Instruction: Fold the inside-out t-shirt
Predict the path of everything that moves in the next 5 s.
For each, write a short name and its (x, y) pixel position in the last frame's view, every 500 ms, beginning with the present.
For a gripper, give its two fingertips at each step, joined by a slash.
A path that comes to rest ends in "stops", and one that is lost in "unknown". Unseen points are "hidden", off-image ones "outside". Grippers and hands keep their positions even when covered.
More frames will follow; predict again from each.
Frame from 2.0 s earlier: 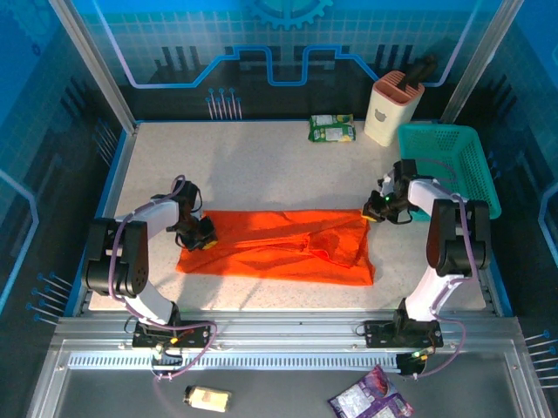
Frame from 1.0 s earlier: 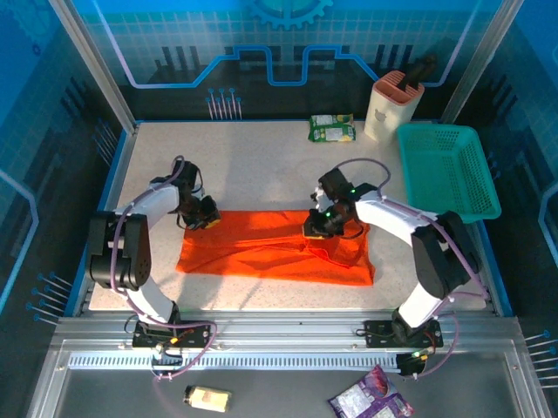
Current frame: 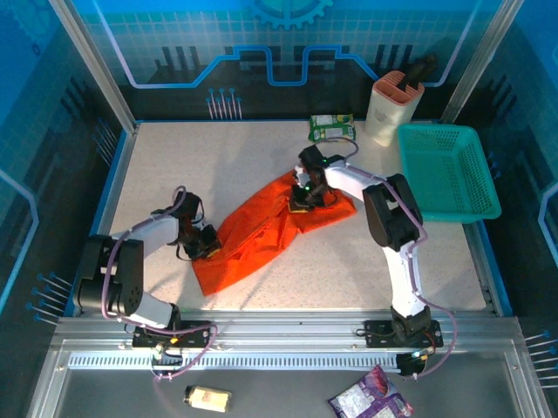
orange t-shirt: (266, 228) (261, 220) (264, 209) (267, 206) (268, 211) (270, 214) stops
robot's left gripper: (217, 251)/(219, 250) (232, 269)/(234, 268) (243, 258)/(248, 255) (238, 256)/(241, 255) (244, 271)/(246, 270) (243, 269)/(248, 267) (232, 258)/(237, 255) (229, 258)/(234, 255) (215, 244)/(220, 241) (218, 256)/(224, 253) (227, 262)/(233, 260)
robot's right gripper: (292, 212)/(295, 212) (271, 186)/(274, 186) (278, 168)/(281, 168) (280, 167)/(285, 168) (278, 225)/(285, 226) (298, 248)/(306, 247) (277, 277)/(291, 276) (270, 282)/(272, 282) (234, 260)/(234, 260) (265, 284)/(265, 284) (271, 285)/(279, 286)

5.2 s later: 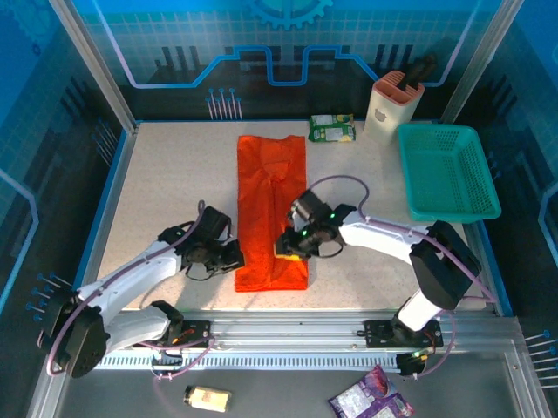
robot's left gripper: (242, 265)/(242, 265) (269, 272)/(269, 271) (274, 288)/(274, 288) (268, 284)/(268, 284) (246, 283)/(247, 283) (241, 287)/(241, 286) (232, 283)/(235, 282) stops
robot's right gripper: (277, 255)/(286, 257) (260, 207)/(264, 209) (268, 196)/(272, 199) (271, 192)/(275, 195) (270, 260)/(275, 261) (271, 286)/(275, 287) (292, 274)/(300, 275) (301, 282)/(306, 283) (308, 287)/(314, 288) stops

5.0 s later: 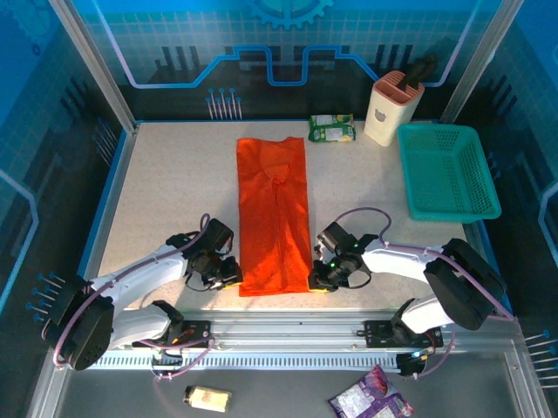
orange t-shirt: (274, 218) (274, 218) (274, 218) (275, 230) (277, 241) (277, 233) (276, 217) (275, 206) (273, 194) (271, 189) (269, 185)
robot's left gripper: (235, 284)/(239, 282) (236, 290)/(242, 288) (238, 296)/(242, 295) (240, 298)/(240, 298) (239, 322)/(239, 322) (247, 284)/(247, 284) (241, 230)/(241, 230) (240, 183)/(240, 183) (239, 159)/(239, 159) (238, 142)/(238, 142) (232, 137)/(242, 138)
robot's right gripper: (310, 288)/(314, 289) (311, 288)/(313, 289) (310, 289)/(312, 289) (313, 293)/(314, 294) (321, 315)/(322, 315) (318, 279)/(319, 279) (311, 231)/(312, 231) (307, 187)/(307, 187) (301, 160)/(301, 160) (298, 150)/(299, 150) (295, 150)/(304, 151)

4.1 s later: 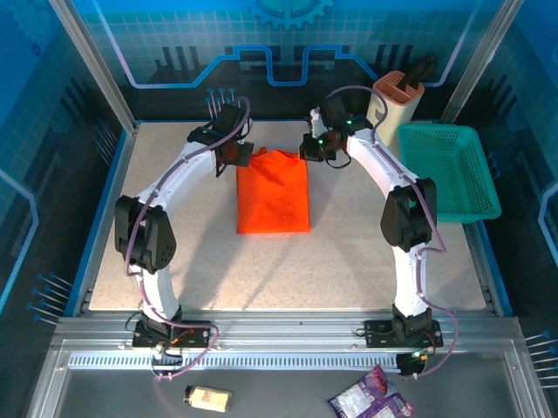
orange t-shirt: (273, 192) (271, 188) (269, 185) (267, 181) (271, 179) (269, 201) (282, 216) (306, 222) (308, 224) stops
robot's left gripper: (238, 155)/(239, 155) (237, 141)/(237, 141) (236, 133)/(245, 135) (252, 143)/(261, 144) (246, 160)/(254, 159) (235, 201)/(244, 198) (233, 223)/(242, 218) (247, 223)/(255, 220) (264, 192)/(271, 189) (261, 195)/(268, 192) (258, 203)/(266, 200)
robot's right gripper: (301, 158)/(302, 158) (297, 151)/(297, 151) (297, 149)/(306, 150) (258, 197)/(267, 198) (290, 204)/(297, 207) (275, 206)/(283, 207) (299, 238)/(307, 239) (330, 238)/(339, 239) (277, 246)/(282, 241) (270, 268)/(275, 260) (290, 273)/(290, 259)

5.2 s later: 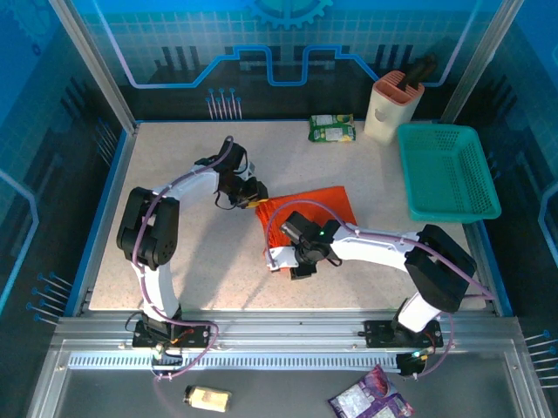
orange t-shirt: (307, 228) (307, 229) (307, 229) (306, 230) (306, 230) (306, 230) (306, 230) (305, 230) (297, 235) stops
robot's left gripper: (258, 203)/(266, 200) (256, 202)/(263, 198) (262, 192)/(269, 189) (263, 201)/(270, 200) (265, 211)/(272, 210) (260, 210)/(269, 210) (264, 211)/(269, 211) (265, 205)/(265, 205) (256, 208)/(256, 208) (247, 208)/(254, 209) (272, 218)/(276, 218)
robot's right gripper: (293, 273)/(290, 260) (284, 271)/(281, 259) (284, 266)/(283, 266) (288, 270)/(287, 269) (288, 270)/(288, 270) (288, 271)/(288, 270) (288, 271)/(288, 270) (289, 268)/(289, 267) (278, 279)/(278, 279) (276, 287)/(274, 275) (293, 208)/(299, 204)

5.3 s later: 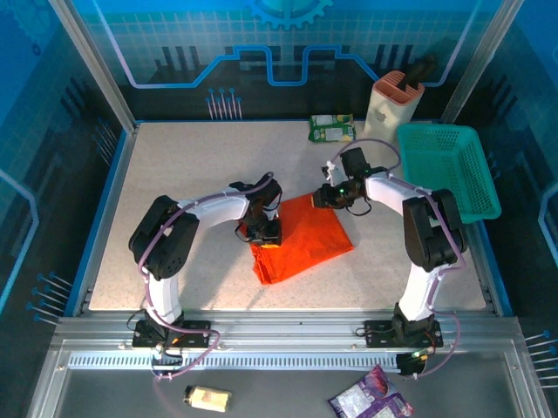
orange t-shirt: (295, 237) (289, 235) (289, 235) (289, 235) (291, 234) (290, 233) (290, 233) (290, 233) (290, 233) (296, 232) (310, 229)
robot's left gripper: (274, 246)/(277, 246) (258, 233)/(261, 232) (285, 238)/(286, 238) (295, 261)/(295, 261) (294, 269)/(294, 269) (303, 233)/(303, 233) (291, 227)/(291, 227) (289, 232)/(290, 232) (289, 232)/(289, 232) (288, 231)/(289, 231) (258, 225)/(258, 225)
robot's right gripper: (313, 205)/(319, 205) (323, 235)/(329, 237) (290, 212)/(297, 213) (291, 213)/(296, 213) (293, 210)/(297, 211) (302, 192)/(307, 194) (334, 202)/(339, 204) (336, 223)/(343, 225) (332, 236)/(338, 238) (334, 237)/(336, 237) (354, 221)/(354, 221)

